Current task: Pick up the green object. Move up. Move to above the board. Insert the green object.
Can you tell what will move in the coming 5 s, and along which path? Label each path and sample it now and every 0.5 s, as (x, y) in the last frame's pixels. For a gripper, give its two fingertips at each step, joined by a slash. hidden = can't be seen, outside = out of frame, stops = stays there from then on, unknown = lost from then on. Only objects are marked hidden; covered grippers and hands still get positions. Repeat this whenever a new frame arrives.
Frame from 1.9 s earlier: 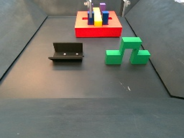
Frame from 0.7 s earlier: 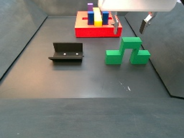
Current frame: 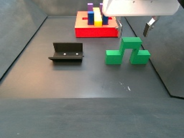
green arch-shaped block: (128, 51) (128, 51) (128, 51) (128, 51) (129, 51) (131, 51) (133, 50) (133, 49) (134, 42) (140, 24) (148, 1)
gripper: (119, 36)/(143, 35) (120, 39)/(144, 38) (120, 42)/(144, 41) (120, 45)/(144, 44) (121, 47)/(143, 46) (126, 45)/(136, 45) (128, 45)/(138, 45) (127, 44)/(137, 43) (126, 38)/(137, 38) (137, 4)/(150, 4) outside

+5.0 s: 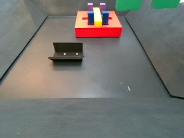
green arch-shaped block: (148, 1) hidden hidden hidden hidden hidden (97, 2) (98, 4) (98, 5) (98, 6) (97, 7)

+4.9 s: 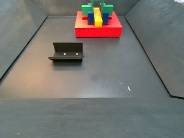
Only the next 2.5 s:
green arch-shaped block: (97, 7) (97, 8) (97, 10) (97, 11) (97, 14) (97, 17)
gripper: outside (93, 1)/(100, 1) (94, 3)/(101, 3) (93, 4)/(100, 4) (92, 8)/(99, 8) (93, 12)/(99, 12)

